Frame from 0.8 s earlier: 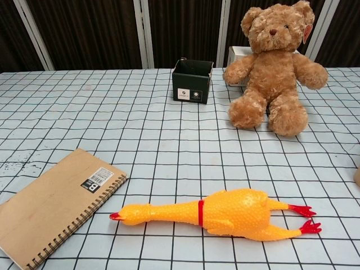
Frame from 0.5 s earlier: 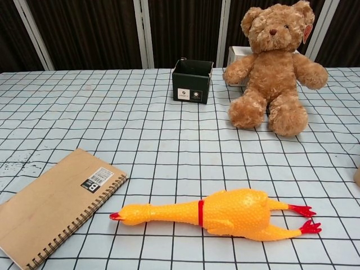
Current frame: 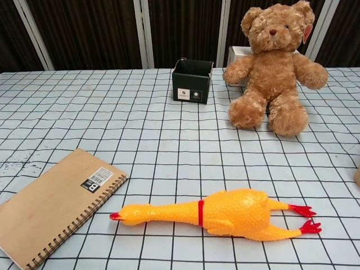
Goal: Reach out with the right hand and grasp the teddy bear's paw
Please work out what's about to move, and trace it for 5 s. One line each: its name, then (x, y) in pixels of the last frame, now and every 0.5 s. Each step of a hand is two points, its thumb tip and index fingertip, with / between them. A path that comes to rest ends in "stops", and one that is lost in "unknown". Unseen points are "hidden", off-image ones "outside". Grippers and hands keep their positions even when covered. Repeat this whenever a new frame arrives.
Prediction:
black robot hand with orange thumb tip: outside outside outside (326, 77)/(325, 64) (311, 79)/(315, 66) (301, 82)/(309, 68) (303, 82)/(312, 70) (309, 72)/(315, 62) (310, 71)/(316, 62) (308, 72)/(312, 62) (303, 68)/(307, 58)

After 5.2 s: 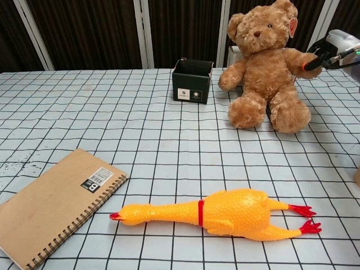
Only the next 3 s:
black robot hand with orange thumb tip: (302, 67)/(306, 57) (305, 66)/(308, 56) (301, 69)/(305, 59) (301, 73)/(305, 59) (309, 80)/(312, 61) (338, 86)/(348, 70) outside

